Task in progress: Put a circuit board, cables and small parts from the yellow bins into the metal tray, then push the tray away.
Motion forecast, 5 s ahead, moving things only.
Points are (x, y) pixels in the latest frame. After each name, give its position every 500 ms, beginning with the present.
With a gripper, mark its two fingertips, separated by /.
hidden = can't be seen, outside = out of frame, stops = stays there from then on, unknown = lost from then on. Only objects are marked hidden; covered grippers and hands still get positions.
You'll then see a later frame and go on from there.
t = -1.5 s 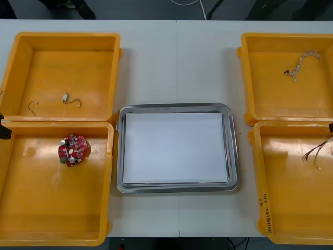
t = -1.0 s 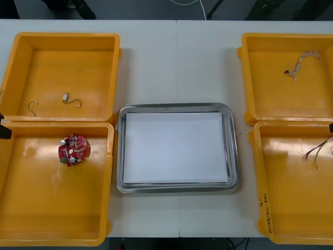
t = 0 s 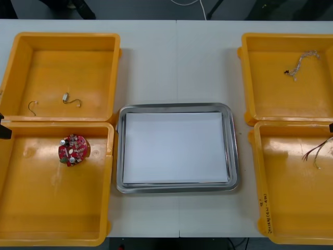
robot's left gripper: (10, 136)/outside (10, 136)/outside (10, 136)/outside (10, 136)/outside (10, 136)/outside (10, 136)/outside (10, 136)/outside (10, 136)/outside (11, 138)/outside (11, 138)/outside (18, 143)/outside
robot's right gripper: (331, 129)/outside (331, 129)/outside (331, 129)/outside (331, 129)/outside (331, 129)/outside (331, 129)/outside (331, 129)/outside (331, 129)/outside (331, 129)/outside (331, 135)/outside (331, 143)/outside

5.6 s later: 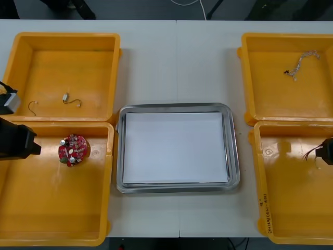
red round circuit board: (73, 150) (73, 150) (73, 150) (73, 150) (73, 150) (73, 150) (73, 150) (74, 149) (72, 151) (66, 160) (63, 169)
multicolored wire harness: (322, 147) (322, 147) (322, 147) (322, 147) (322, 147) (322, 149) (320, 156) (318, 165) (316, 172) (314, 176) (314, 177)
robot's left gripper: (39, 151)/(19, 153) (59, 151)/(40, 152) (74, 149)/(57, 149) (80, 148)/(64, 149) (85, 153)/(69, 154) (87, 157)/(72, 158) (86, 158)/(70, 159) (80, 157)/(77, 158) (78, 157)/(75, 157) (69, 170)/(66, 170) (61, 183)/(61, 183)
robot's right gripper: (317, 153)/outside (312, 159)/(329, 160) (305, 162)/(321, 164) (313, 163)/(313, 163) (317, 168)/(317, 168) (323, 162)/(323, 162) (326, 165)/(326, 165) (326, 179)/(327, 179) (319, 188)/(320, 188) (320, 197)/(320, 197) (313, 195)/(327, 198)

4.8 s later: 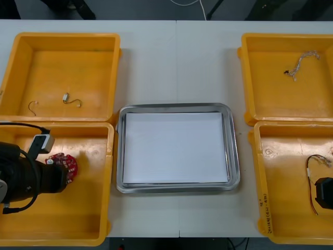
robot's left gripper: (64, 178)/(62, 178) (58, 188)/(58, 188) (46, 183)/(46, 183) (27, 177)/(27, 177) (16, 164)/(15, 164) (16, 165)/(16, 165) (3, 164)/(3, 163) (11, 171)/outside (17, 167)/(5, 152) (37, 167)/(25, 153) (46, 175)/(36, 161)
robot's right gripper: (319, 196)/(320, 197) (310, 195)/(330, 198) (324, 180)/outside (323, 154)/outside (316, 143)/outside (303, 151)/(320, 156) (306, 162)/(323, 165) (299, 169)/(316, 172) (299, 174)/(316, 176) (298, 172)/(315, 174) (301, 171)/(318, 174)

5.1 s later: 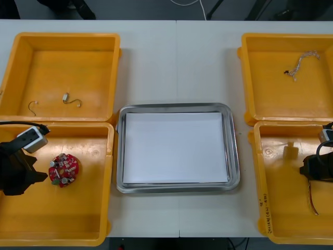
red round circuit board: (63, 170) (63, 170) (63, 170) (63, 170) (64, 170) (64, 170) (64, 170) (61, 168) (48, 162) (44, 156) (45, 152)
multicolored wire harness: (314, 177) (313, 177) (315, 177) (322, 180) (328, 181) hidden hidden (327, 146) (303, 148) (292, 147) (290, 145)
robot's left gripper: (47, 176)/(37, 162) (54, 182)/(46, 169) (60, 188)/(52, 174) (60, 190)/(52, 176) (62, 196)/(55, 182) (63, 191)/(56, 177) (60, 184)/(59, 182) (60, 183)/(59, 182) (42, 177)/(41, 176) (39, 174)/(38, 172) (41, 166)/(40, 165)
robot's right gripper: (301, 171)/(318, 174) (299, 170)/(316, 172) (300, 170)/(312, 172) (305, 169)/(305, 170) (330, 169)/(331, 169) outside outside (322, 146)/(322, 146) (287, 140)/(287, 140) (275, 137)/(275, 137) (275, 137)/(276, 137)

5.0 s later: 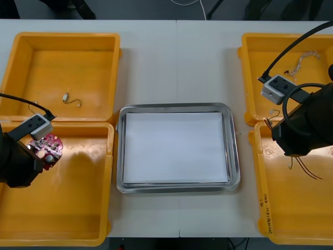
red round circuit board: (45, 152) (73, 144) (106, 143) (125, 146) (134, 150) (143, 154) (147, 156) stops
multicolored wire harness: (290, 145) (288, 145) (287, 146) (287, 146) (286, 146) (285, 147) (285, 147) (284, 147) (281, 148) (274, 148) (248, 148)
robot's left gripper: (41, 166)/(40, 165) (72, 158)/(70, 157) (106, 155)/(104, 154) (136, 158)/(134, 156) (146, 166)/(144, 165) (148, 166)/(146, 165) (147, 168)/(145, 167) (154, 173)/(141, 163) (153, 173)/(139, 162) (131, 150)/(114, 142) (91, 140)/(73, 134)
robot's right gripper: (275, 137)/(276, 137) (274, 137)/(274, 137) (274, 138)/(274, 137) (271, 139)/(272, 138) (271, 139)/(271, 139) (271, 139)/(271, 139) (270, 139)/(271, 139) (270, 139)/(271, 139) (270, 139)/(271, 139) (260, 142)/(260, 142) (219, 143)/(219, 142)

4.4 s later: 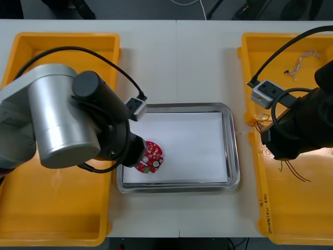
multicolored wire harness: (279, 148) (253, 148) (227, 148) (209, 155) (203, 159) stops
robot's left gripper: (139, 153)/(123, 145) (98, 142)/(80, 137) (67, 133)/(48, 130) (44, 127)/(25, 125) (34, 126)/(15, 125) (33, 116)/(13, 116) (33, 106)/(16, 104) (32, 99)/(16, 96) (38, 97)/(22, 95) (41, 100)/(25, 98) (40, 106)/(25, 102)
robot's right gripper: (265, 141)/(265, 141) (225, 142)/(225, 142) (208, 143)/(208, 143) (195, 153)/(195, 153) (193, 157)/(193, 157) (194, 166)/(194, 165) (192, 171)/(191, 160) (192, 170)/(192, 153) (207, 148)/(209, 131) (230, 114)/(238, 100) (255, 92)/(271, 84)

